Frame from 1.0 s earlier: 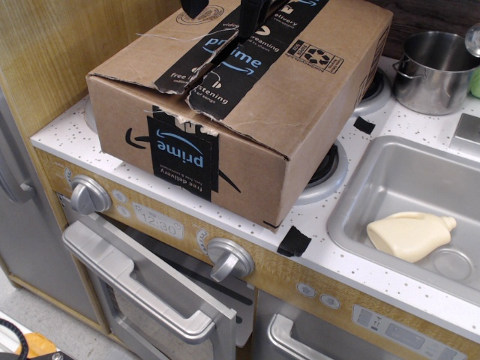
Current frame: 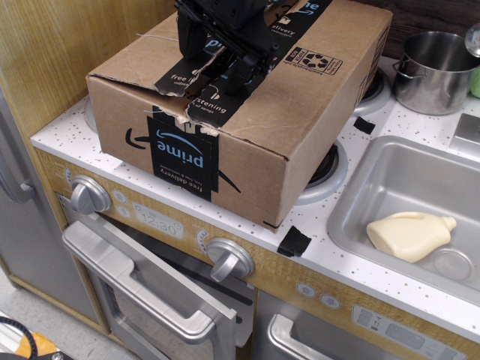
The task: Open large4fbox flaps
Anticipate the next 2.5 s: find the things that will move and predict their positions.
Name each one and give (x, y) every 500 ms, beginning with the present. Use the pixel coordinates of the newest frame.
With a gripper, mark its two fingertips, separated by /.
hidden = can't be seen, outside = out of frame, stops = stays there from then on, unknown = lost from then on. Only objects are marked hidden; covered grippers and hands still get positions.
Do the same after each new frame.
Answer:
cardboard box flap: (182, 40) (182, 40) (180, 35) (154, 18) (124, 16) (101, 20)
black robot gripper: (187, 60)/(231, 94) (162, 49)/(197, 91) (155, 34)/(184, 86) (131, 15)/(137, 46) (75, 2)/(85, 12) (67, 13)/(71, 28)

